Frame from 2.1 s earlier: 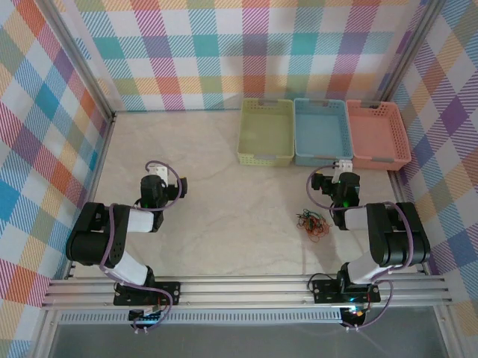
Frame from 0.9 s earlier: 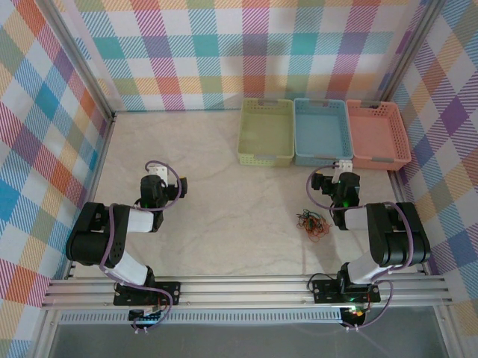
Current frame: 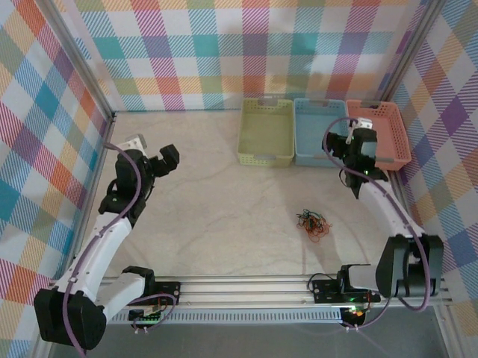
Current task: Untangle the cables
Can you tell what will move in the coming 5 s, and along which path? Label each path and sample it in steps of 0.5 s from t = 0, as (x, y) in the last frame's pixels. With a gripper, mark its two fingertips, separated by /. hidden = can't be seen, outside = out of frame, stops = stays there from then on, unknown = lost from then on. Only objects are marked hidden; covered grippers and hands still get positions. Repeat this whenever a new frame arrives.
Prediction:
green basket: (266, 132) (266, 132) (266, 132) (253, 131) (226, 133) (214, 134) (205, 134) stops
blue basket: (322, 132) (322, 132) (322, 132) (310, 130) (282, 133) (271, 134) (262, 135) stops
pink basket: (377, 135) (377, 135) (377, 135) (364, 136) (335, 131) (324, 132) (317, 133) stops
tangled cable bundle: (313, 223) (313, 223) (313, 223) (313, 223) (313, 223) (313, 223) (313, 223) (313, 223) (313, 223) (307, 229) (267, 224)
orange cable: (316, 229) (316, 229) (316, 229) (316, 229) (316, 229) (316, 229) (316, 229) (316, 229) (316, 229) (311, 235) (270, 230)
robot's left gripper: (146, 158)/(171, 148) (164, 178)/(186, 167) (158, 181)/(181, 170) (158, 183)/(180, 172) (158, 189)/(181, 178) (160, 191)/(182, 180) (165, 188)/(185, 177) (167, 191)/(186, 180) stops
robot's right gripper: (331, 135)/(357, 140) (336, 132)/(353, 136) (340, 139)/(356, 143) (334, 143)/(336, 143) (307, 143)/(309, 143) (295, 144)/(297, 144) (283, 145)/(297, 146) (298, 177)/(317, 180) (298, 207)/(319, 211) (298, 222)/(306, 222) (254, 209)/(257, 209)

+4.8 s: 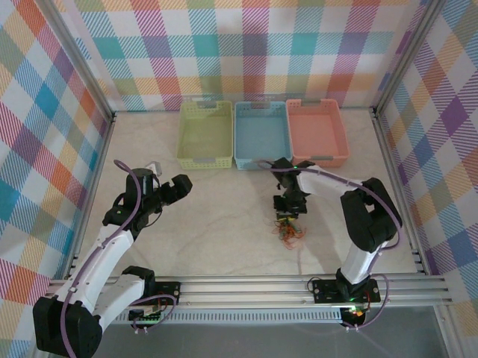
tangled cable bundle: (287, 230) (238, 215) (238, 213) (238, 213) (238, 213) (238, 213) (238, 213) (237, 213) (236, 214) (235, 214) (238, 211)
orange cable: (290, 236) (240, 221) (239, 219) (239, 219) (239, 219) (239, 219) (238, 220) (237, 220) (235, 219) (234, 219) (238, 215)
robot's left gripper: (169, 191)/(188, 181) (170, 193)/(188, 183) (186, 194)/(202, 184) (216, 192)/(230, 186) (218, 195)/(233, 191) (216, 196)/(231, 192) (216, 198)/(232, 193) (218, 200)/(233, 195) (224, 202)/(235, 199) (228, 202)/(231, 201) (229, 200)/(229, 200)
robot's right gripper: (281, 219)/(286, 219) (234, 204)/(246, 203) (246, 194)/(258, 188) (244, 212)/(249, 203) (247, 216)/(250, 208) (246, 219)/(248, 211) (248, 218)/(249, 214) (246, 218)/(247, 217) (244, 215)/(244, 214) (244, 213)/(244, 213) (248, 206)/(249, 205)

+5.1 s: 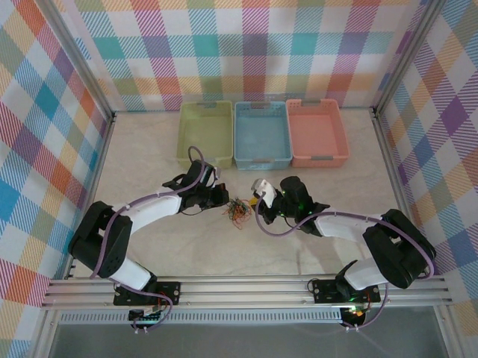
orange cable: (240, 214) (236, 214) (235, 216) (235, 216) (235, 216) (235, 216) (237, 210) (241, 198) (243, 205) stops
robot's left gripper: (228, 199)/(228, 199) (223, 197)/(223, 196) (222, 197)/(222, 197) (222, 198)/(222, 198) (222, 198)/(222, 198) (221, 199)/(221, 199) (221, 199)/(221, 199) (221, 199)/(221, 199) (221, 199)/(222, 199) (214, 188)/(226, 187) (235, 200)/(244, 200)
robot's right gripper: (250, 202)/(251, 202) (246, 208)/(247, 205) (243, 214)/(246, 204) (242, 219)/(245, 205) (242, 217)/(244, 206) (244, 209)/(244, 208) (248, 199)/(249, 198) (253, 176)/(253, 175) (251, 190)/(252, 190) (252, 187)/(252, 187) (254, 186)/(254, 186)

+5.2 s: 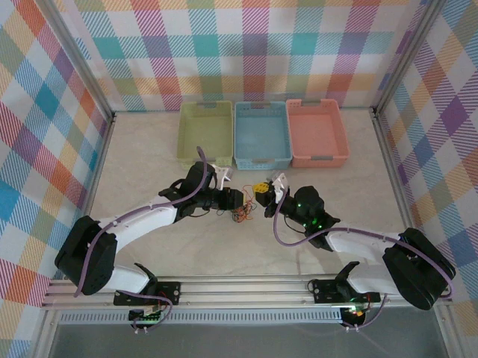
tangled cable bundle: (239, 210) (237, 208) (235, 200) (234, 199) (232, 205) (228, 212) (232, 216) (234, 216) (239, 205) (250, 203) (256, 204)
orange cable: (243, 204) (240, 200) (236, 191) (234, 191) (230, 196) (224, 204) (228, 211) (233, 210) (230, 197) (201, 178) (177, 193)
robot's left gripper: (239, 199)/(245, 200) (232, 194)/(232, 194) (211, 185)/(211, 185) (200, 182)/(200, 182) (194, 182)/(194, 182) (218, 175)/(218, 175) (230, 183)/(231, 183) (231, 180)/(231, 180) (215, 161)/(215, 161) (190, 147)/(190, 147) (170, 143)/(171, 143)
robot's right gripper: (254, 187)/(254, 187) (258, 183)/(258, 183) (275, 176)/(275, 176) (276, 178)/(276, 178) (280, 175)/(280, 175) (253, 194)/(262, 184) (234, 197)/(241, 181) (224, 173)/(234, 161) (232, 175)/(243, 167) (246, 174)/(259, 168) (248, 181)/(261, 174)

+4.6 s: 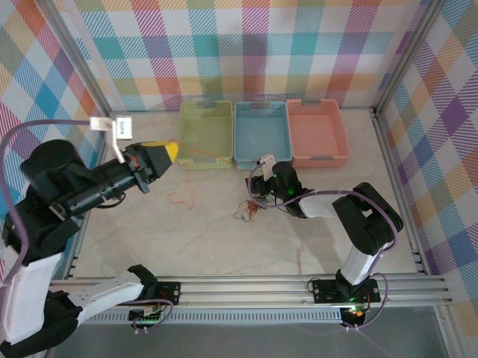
orange cable: (188, 172) (175, 198) (218, 166) (213, 146) (210, 129) (211, 127) (214, 134) stops
robot's left gripper: (179, 145)/(179, 145) (175, 143)/(175, 143) (196, 140)/(197, 141) (207, 102)/(208, 102) (199, 67)/(199, 67) (208, 98)/(209, 98) (195, 124)/(206, 119) (194, 140)/(208, 134) (241, 193)/(250, 192) (248, 191)/(254, 190) (249, 193)/(251, 192)
robot's right gripper: (248, 177)/(260, 171) (248, 181)/(261, 173) (256, 177)/(269, 168) (263, 181)/(277, 175) (263, 181)/(278, 174) (263, 181)/(277, 174) (262, 181)/(276, 175) (261, 181)/(275, 174) (266, 179)/(280, 175) stops

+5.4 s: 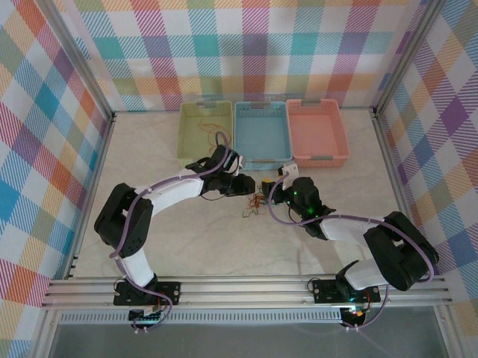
tangled cable bundle: (258, 202) (258, 202) (258, 202) (258, 202) (257, 202) (254, 201) (250, 202) (248, 209) (252, 216) (257, 215) (258, 213)
robot's left gripper: (245, 190)/(253, 189) (245, 196)/(255, 195) (247, 197)/(252, 196) (248, 198)/(252, 198) (250, 199)/(251, 198) (251, 185)/(252, 185) (244, 188)/(245, 188) (245, 189)/(245, 189) (252, 195)/(252, 195) (255, 185)/(255, 185) (252, 169)/(252, 169)
robot's right gripper: (264, 179)/(278, 175) (264, 180)/(278, 175) (263, 181)/(277, 176) (263, 181)/(277, 175) (262, 181)/(275, 176) (256, 182)/(269, 175) (250, 191)/(260, 181) (245, 195)/(253, 182) stops

